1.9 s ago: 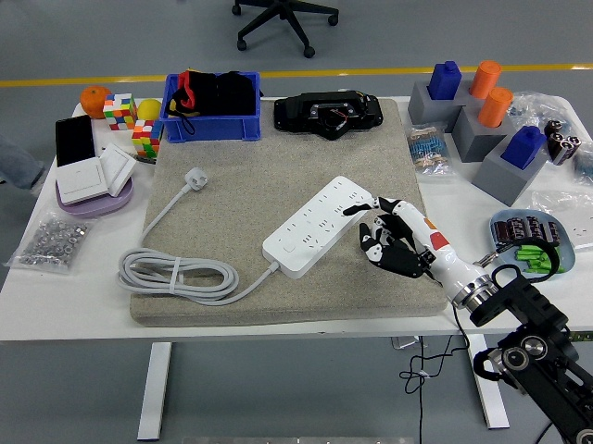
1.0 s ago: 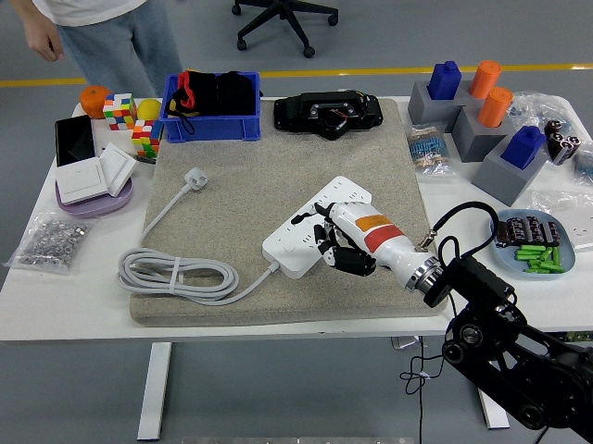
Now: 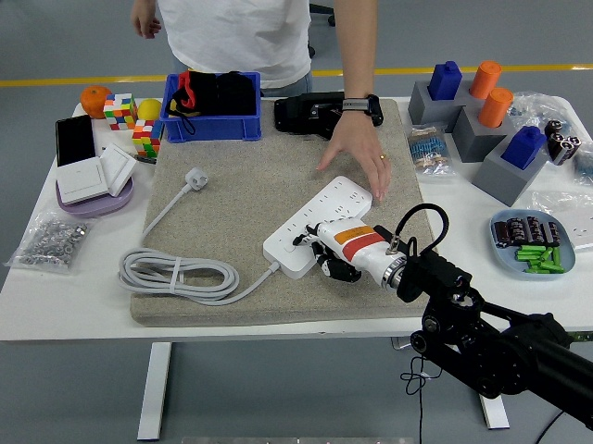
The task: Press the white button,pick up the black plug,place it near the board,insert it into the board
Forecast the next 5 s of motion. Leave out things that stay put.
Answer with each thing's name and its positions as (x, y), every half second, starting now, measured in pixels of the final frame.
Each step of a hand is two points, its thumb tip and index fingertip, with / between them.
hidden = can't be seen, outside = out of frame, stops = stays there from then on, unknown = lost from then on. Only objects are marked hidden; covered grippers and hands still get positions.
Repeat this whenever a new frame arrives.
robot hand: (314, 243)/(294, 243) (309, 244)/(289, 244) (301, 249)/(280, 250) (300, 244)/(280, 247) (303, 245)/(284, 249) (307, 242)/(286, 246) (304, 227)/(283, 230) (312, 214)/(290, 215) (333, 220)/(313, 204) (354, 250)/(374, 191) (365, 261)/(389, 202)
human hand on the left: (151, 33)/(150, 38) (199, 34)/(197, 39) (208, 32)/(205, 37) (203, 39)/(201, 43) stops
human hand on the right: (319, 168)/(378, 200) (325, 183)/(365, 214) (324, 184)/(365, 215) (325, 183)/(365, 214) (326, 183)/(365, 214) (326, 183)/(365, 214) (326, 183)/(366, 213) (325, 184)/(370, 208) (327, 181)/(374, 205) (328, 180)/(370, 211) (328, 180)/(371, 210)

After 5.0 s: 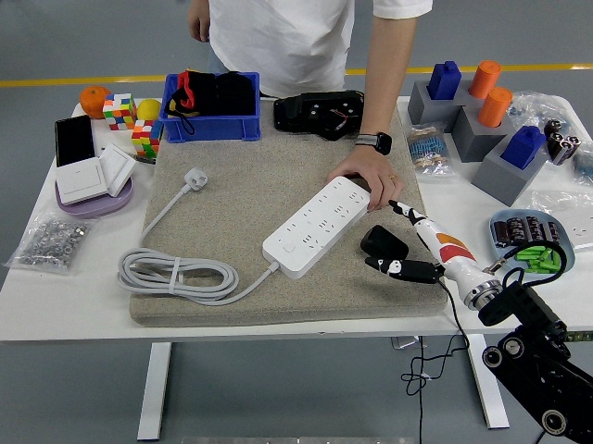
black plug: (385, 244) (385, 244) (385, 244) (385, 244) (385, 244) (385, 244) (384, 245) (382, 241) (375, 226) (357, 207) (359, 200)
robot hand: (365, 261)/(389, 202) (356, 263)/(373, 208) (358, 264)/(369, 213) (367, 263)/(377, 215) (371, 264)/(380, 221) (373, 261)/(380, 225) (373, 259)/(380, 227) (372, 255)/(379, 223) (364, 240)/(372, 206) (346, 221)/(354, 186) (348, 213)/(355, 180)

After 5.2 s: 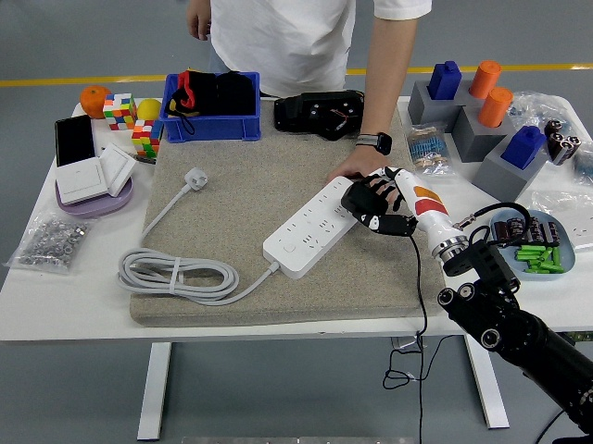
black plug: (365, 201) (356, 207) (349, 208) (358, 207) (357, 208) (357, 208) (358, 206) (351, 212) (351, 203) (348, 201) (344, 197)
white power strip: (317, 227) (317, 227) (317, 227) (317, 227) (317, 227) (316, 226) (313, 226) (313, 228) (319, 233) (334, 246) (325, 238)
robot hand: (354, 214)/(361, 181) (345, 220)/(353, 187) (339, 221)/(345, 187) (347, 219)/(354, 186) (347, 221)/(353, 188) (347, 221)/(354, 187) (348, 219)/(354, 186) (341, 225)/(347, 192) (341, 217)/(347, 184) (338, 214)/(345, 181) (334, 211)/(341, 177)
human hand on the left: (205, 37)/(202, 41) (204, 37)/(201, 41) (202, 37)/(200, 41) (204, 38)/(201, 42) (204, 38)/(201, 42) (204, 38)/(201, 42) (203, 45)/(200, 50) (197, 73)/(192, 85) (303, 246)/(326, 270) (317, 260)/(343, 284) (305, 250)/(330, 275)
human hand on the right: (328, 180)/(372, 208) (330, 179)/(377, 206) (330, 180)/(376, 207) (329, 180)/(377, 206) (329, 180)/(378, 206) (328, 181)/(377, 206) (318, 182)/(375, 203) (317, 183)/(372, 206) (321, 186)/(372, 205) (338, 191)/(376, 211) (330, 188)/(374, 206)

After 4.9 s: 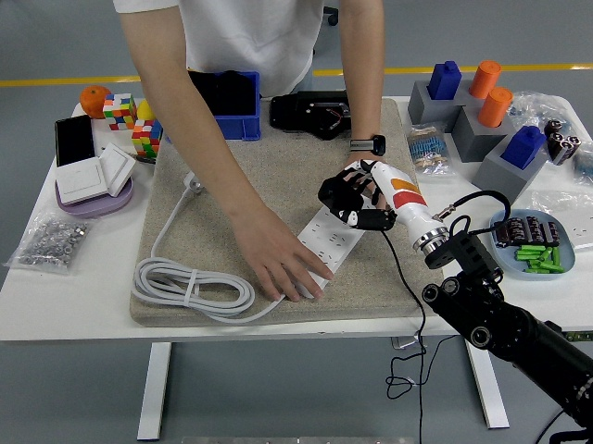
black plug: (341, 196) (358, 200) (351, 212) (359, 210) (359, 213) (353, 213) (351, 213) (353, 213) stops
white power strip: (327, 241) (315, 230) stops
robot hand: (331, 210)/(337, 177) (347, 213)/(355, 179) (341, 226)/(347, 192) (349, 224)/(356, 191) (349, 227)/(357, 193) (343, 227)/(350, 193) (342, 226)/(348, 193) (343, 226)/(350, 192) (342, 227)/(349, 194) (342, 228)/(354, 197) (346, 226)/(347, 192)
human hand on the left: (307, 252)/(332, 277) (298, 242)/(322, 267) (299, 215)/(318, 253) (325, 193)/(348, 201) (257, 196)/(267, 207) (263, 195)/(272, 205) (266, 194)/(275, 205) stops
human hand on the right: (334, 189)/(373, 206) (315, 186)/(374, 203) stops

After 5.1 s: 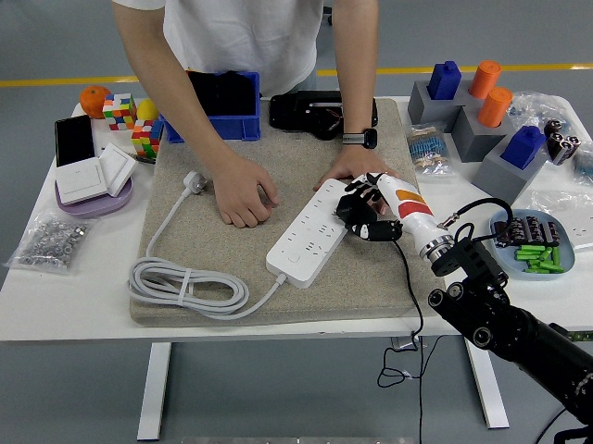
human hand on the left: (268, 193)/(278, 203) (267, 193)/(277, 203) (267, 193)/(277, 204) (267, 194)/(278, 204) (267, 194)/(277, 204) (267, 194)/(278, 204) (267, 194)/(277, 203) (267, 194)/(277, 203) (267, 194)/(277, 204) (299, 193)/(317, 203) (321, 193)/(345, 204)
human hand on the right: (314, 189)/(372, 205) (314, 189)/(372, 205) (314, 189)/(372, 205) (313, 188)/(372, 205) (313, 188)/(372, 205) (313, 189)/(372, 205) (313, 189)/(372, 205) (313, 189)/(372, 205) (313, 186)/(372, 204) (321, 178)/(375, 192) (325, 174)/(375, 186)

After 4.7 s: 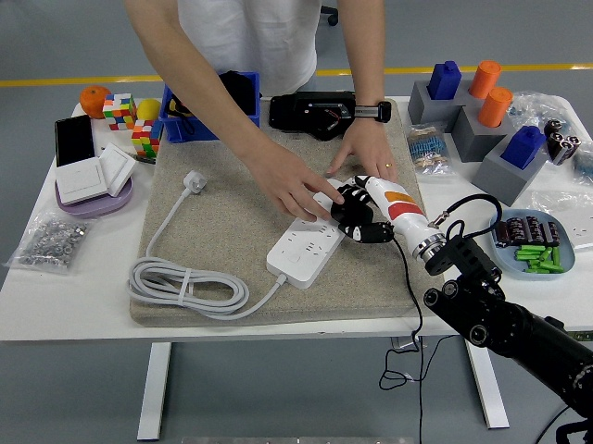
robot hand: (339, 227)/(337, 190) (339, 230)/(339, 191) (338, 232)/(341, 192) (341, 228)/(344, 189) (340, 228)/(345, 190) (329, 231)/(341, 187) (317, 235)/(332, 185) (310, 238)/(321, 187) (308, 232)/(318, 180) (309, 229)/(318, 179) (350, 236)/(356, 199)
human hand on the left: (320, 191)/(343, 202) (322, 194)/(347, 206) (324, 196)/(350, 210) (328, 193)/(353, 207) (329, 192)/(354, 206) (323, 190)/(348, 201) (294, 168)/(314, 178) (192, 77)/(191, 91) (167, 21)/(163, 30) (210, 28)/(207, 34) (239, 44)/(243, 50)
human hand on the right: (327, 174)/(376, 185) (323, 174)/(374, 187) (321, 174)/(372, 188) (324, 174)/(372, 187) (324, 174)/(372, 188) (323, 174)/(373, 188) (321, 176)/(373, 191) (312, 183)/(370, 200) (317, 183)/(375, 204) (319, 182)/(382, 205) (318, 182)/(367, 201)

